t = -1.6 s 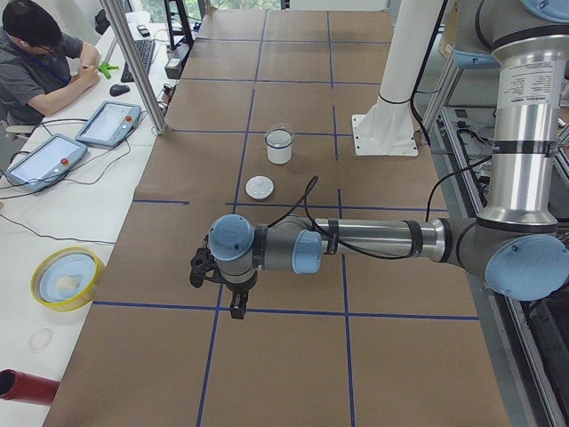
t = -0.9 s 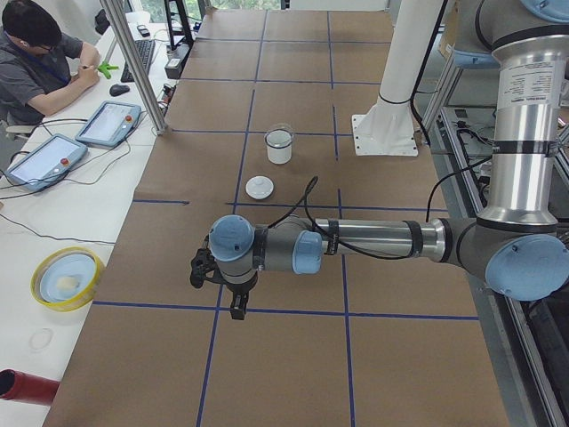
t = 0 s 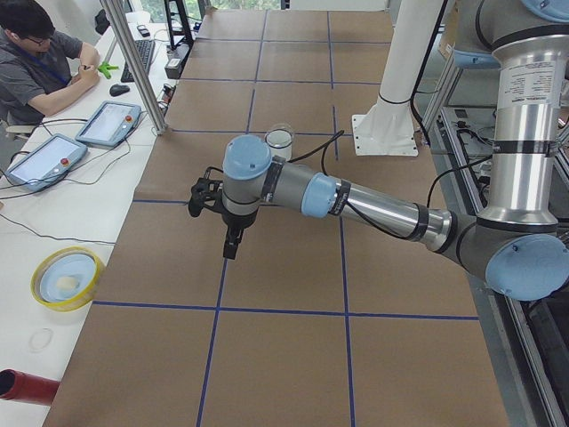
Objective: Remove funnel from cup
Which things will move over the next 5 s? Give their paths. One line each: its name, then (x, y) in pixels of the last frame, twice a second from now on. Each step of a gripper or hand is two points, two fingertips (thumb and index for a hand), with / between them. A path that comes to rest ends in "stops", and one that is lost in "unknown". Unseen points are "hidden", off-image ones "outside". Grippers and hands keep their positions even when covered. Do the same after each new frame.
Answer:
human hand on the left: (92, 68)/(98, 70) (67, 60)/(69, 60) (42, 52)/(40, 49) (18, 44)/(12, 39) stops
human hand on the right: (83, 68)/(90, 72) (81, 75)/(88, 78) (80, 81)/(86, 85) (79, 86)/(84, 91) stops
robot's left gripper: (230, 252)/(239, 222) (233, 214)/(243, 188) (235, 165)/(243, 144) (253, 132)/(258, 115) (268, 125)/(270, 110) (278, 127)/(279, 113) (282, 133)/(282, 120) (283, 133)/(283, 128) (283, 130)/(283, 129) (285, 126)/(285, 124) (286, 117)/(286, 116)

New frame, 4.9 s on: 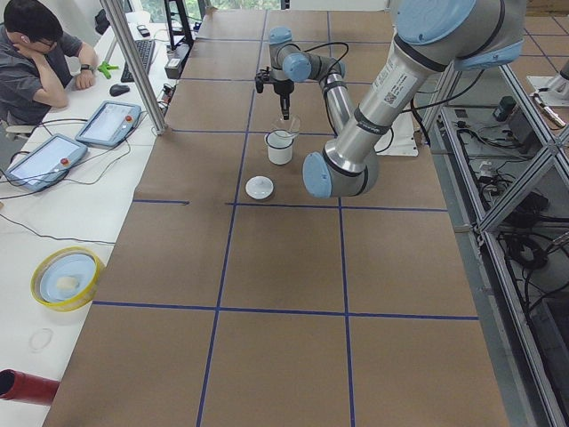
clear funnel: (285, 127) (265, 127) (245, 127) (227, 133) (214, 151) (208, 162) (207, 166) stops
robot's left gripper: (287, 120)/(287, 119) (277, 105)/(277, 104) (252, 104)/(252, 102) (220, 125)/(219, 124) (202, 144)/(201, 143) (198, 152)/(197, 151) (198, 157)/(197, 155) (200, 160)/(198, 158) (206, 164)/(194, 151) (212, 161)/(198, 143) (237, 157)/(223, 140)

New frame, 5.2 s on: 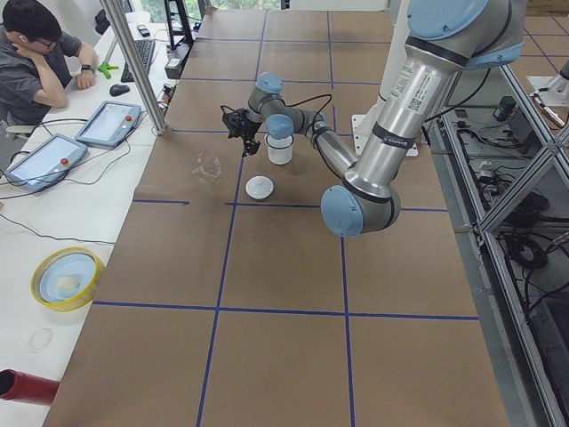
robot's left gripper: (244, 157)/(232, 140) (255, 164)/(251, 147) (257, 178)/(257, 161) (258, 188)/(259, 171) (258, 187)/(259, 177) (256, 188)/(257, 178) (256, 189)/(256, 178) (256, 188)/(257, 178) (260, 187)/(260, 178) (261, 186)/(262, 179) (257, 183)/(257, 176)

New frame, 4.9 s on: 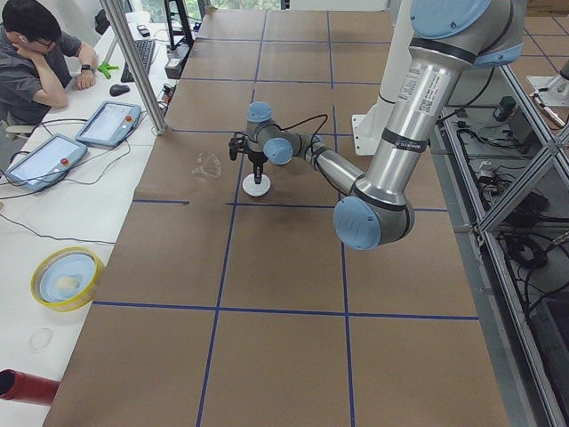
white round lid: (256, 184) (259, 164) (263, 145) (270, 140) (278, 136) stops
robot's left gripper: (258, 184)/(259, 177) (259, 170)/(259, 163) (265, 144)/(264, 138) (278, 132)/(276, 126) (281, 133)/(279, 127) (281, 135)/(279, 129) (281, 135)/(279, 129) (282, 137)/(278, 125) (280, 132)/(275, 117) (253, 140)/(253, 122) (219, 179)/(227, 160)

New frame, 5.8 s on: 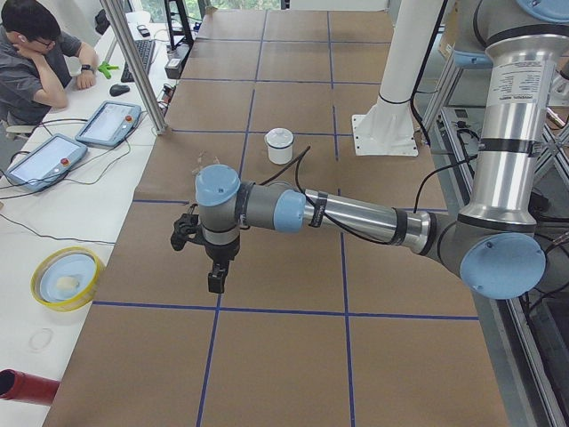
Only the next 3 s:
human hand on the left: (20, 46)/(12, 43) (20, 46)/(12, 43) (20, 46)/(12, 42) (20, 46)/(12, 42) (39, 50)/(35, 48) (81, 60)/(86, 60) (108, 66)/(117, 68)
robot's left gripper: (220, 291)/(230, 262) (236, 319)/(244, 287) stops

